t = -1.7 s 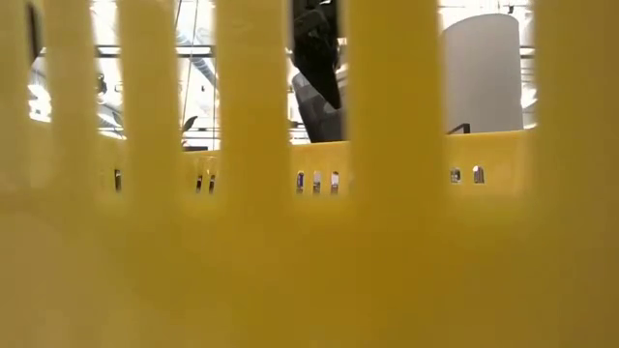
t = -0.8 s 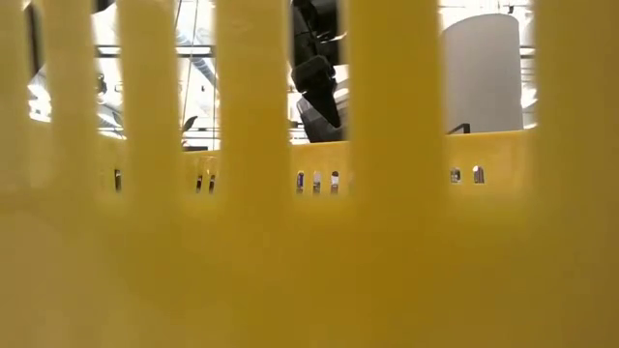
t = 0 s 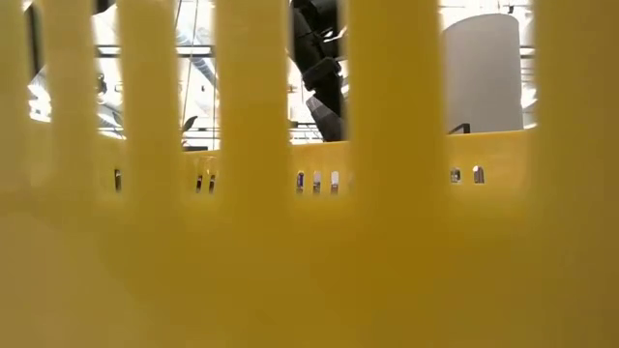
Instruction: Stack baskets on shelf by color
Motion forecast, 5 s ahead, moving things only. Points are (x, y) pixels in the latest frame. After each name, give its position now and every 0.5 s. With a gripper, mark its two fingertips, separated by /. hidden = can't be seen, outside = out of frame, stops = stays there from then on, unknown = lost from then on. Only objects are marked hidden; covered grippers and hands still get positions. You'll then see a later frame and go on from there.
robot's left gripper: (347, 116)/(347, 117) (386, 129)/(387, 129) (395, 138)/(396, 138) (382, 151)/(383, 151) (384, 149)/(389, 148) (390, 142)/(397, 139) (394, 119)/(403, 113) (401, 94)/(409, 90) (403, 94)/(408, 91) (385, 91)/(389, 87) (360, 70)/(364, 63)

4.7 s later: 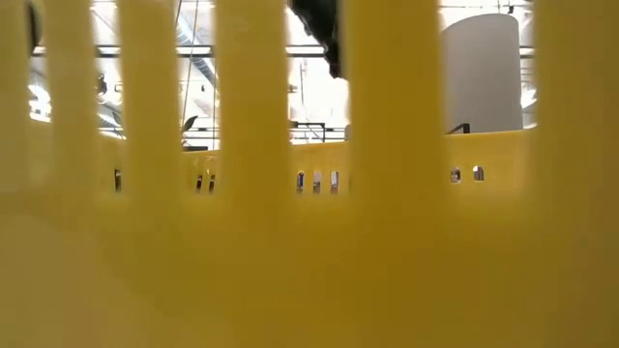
robot's left gripper: (382, 93)/(386, 89) (345, 51)/(349, 42) (302, 11)/outside (257, 0)/outside (218, 37)/(214, 23) (193, 35)/(187, 22) (183, 54)/(183, 53) (179, 69)/(178, 68) stops
robot's right gripper: outside outside outside outside outside outside outside outside (382, 15)/(375, 42) (367, 54)/(360, 78) (341, 48)/(334, 82)

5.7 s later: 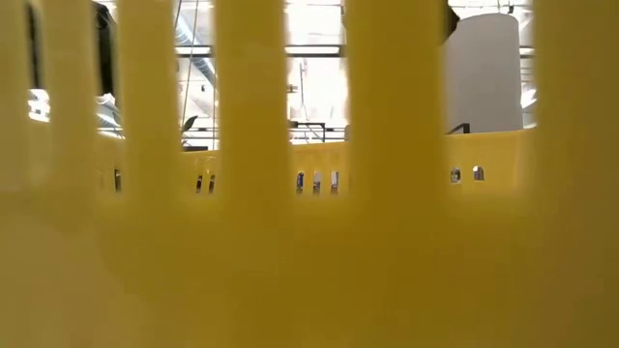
yellow slotted basket: (309, 208) (309, 208) (309, 208) (309, 208) (309, 208) (310, 199) (318, 159) (343, 128) (405, 70) (466, 12) (506, 0)
robot's right gripper: outside/(342, 39) outside/(383, 13) outside outside outside/(571, 15) (561, 243)/(399, 173) (512, 267)/(474, 251) (512, 194)/(510, 194) outside outside outside

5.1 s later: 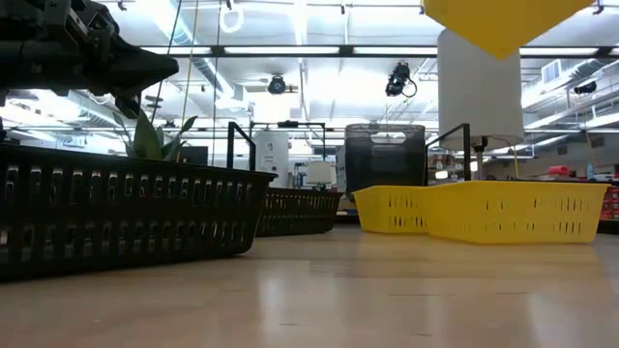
yellow slotted basket: (513, 0) (546, 53) (533, 77) (523, 96) (517, 110) (501, 127) (493, 125) (480, 113) (499, 129) (525, 137) (525, 171)
robot's right gripper: outside outside (575, 53)/(575, 53) (550, 64)/(550, 64) (503, 84)/(503, 84) (475, 106)/(475, 106) (461, 103)/(461, 103) (446, 87)/(446, 87) (460, 111)/(460, 111) (476, 108)/(476, 108) (476, 161)/(482, 162)

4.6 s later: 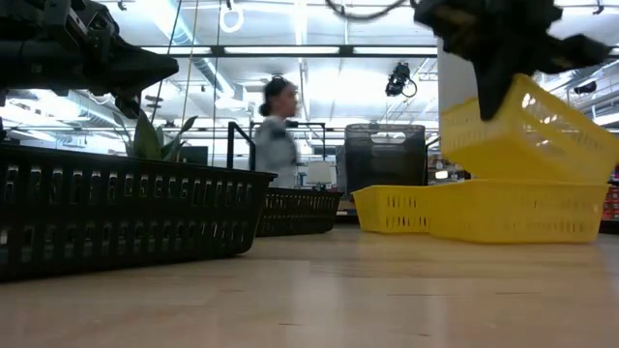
yellow slotted basket: (530, 138) (523, 180) (522, 203) stops
robot's right gripper: (488, 125)/(488, 125) (472, 160)/(480, 161) (451, 134)/(461, 137) (458, 131)/(467, 133) (469, 132)/(478, 134) (466, 133)/(473, 135) (466, 133)/(472, 135) (462, 133)/(464, 134) (443, 124)/(445, 127) (421, 98)/(424, 105) (398, 82)/(404, 98)

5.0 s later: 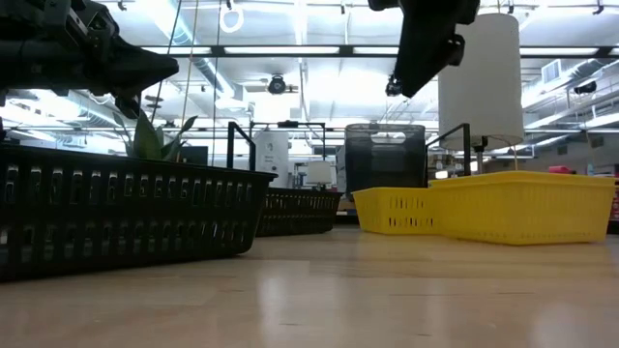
yellow slotted basket: (522, 203) (522, 203) (522, 203) (522, 203) (522, 203) (522, 203) (523, 203) (545, 203) (564, 203) stops
yellow slotted basket: (522, 213) (522, 213) (522, 213) (522, 213) (522, 213) (522, 213) (523, 213) (545, 213) (564, 214) stops
yellow slotted basket: (413, 210) (413, 210) (413, 210) (413, 210) (413, 210) (413, 210) (413, 210) (428, 210) (435, 203) (429, 178) (424, 136)
robot's right gripper: (398, 82)/(404, 98) (377, 68)/(381, 86) (348, 74)/(355, 91) (316, 39)/(324, 55) (334, 135)/(337, 133) (379, 183)/(382, 176) (406, 205)/(405, 196) (416, 215)/(416, 212) (421, 212)/(421, 211) (404, 167)/(404, 167) (393, 133)/(392, 133)

